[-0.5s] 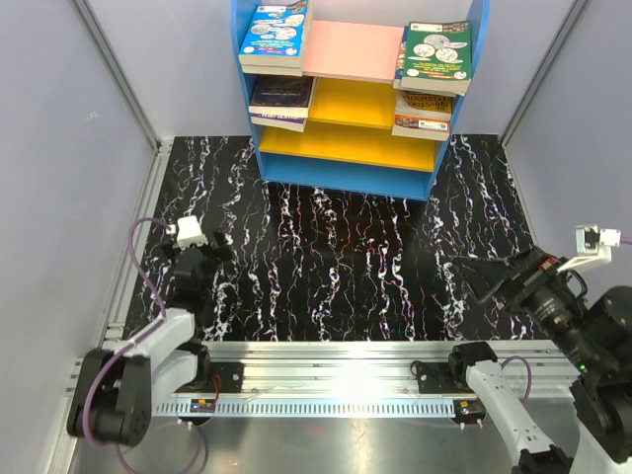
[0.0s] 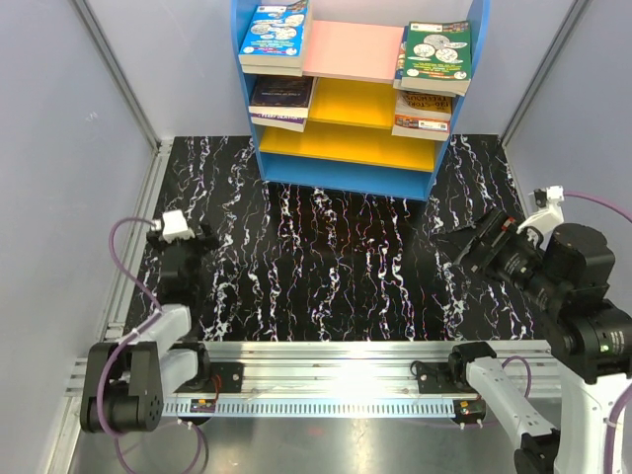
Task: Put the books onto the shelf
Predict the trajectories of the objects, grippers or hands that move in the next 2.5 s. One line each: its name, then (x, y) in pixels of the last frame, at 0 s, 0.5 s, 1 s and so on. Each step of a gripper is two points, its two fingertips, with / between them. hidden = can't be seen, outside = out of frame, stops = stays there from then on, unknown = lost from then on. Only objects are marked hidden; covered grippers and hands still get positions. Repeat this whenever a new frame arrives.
robot's left gripper: (173, 229)/(206, 221) (185, 233)/(218, 228) stops
robot's right gripper: (433, 235)/(459, 248) (419, 229)/(445, 245) (432, 221)/(461, 242) (427, 236)/(459, 240) (442, 221)/(473, 228) (438, 218)/(469, 224)

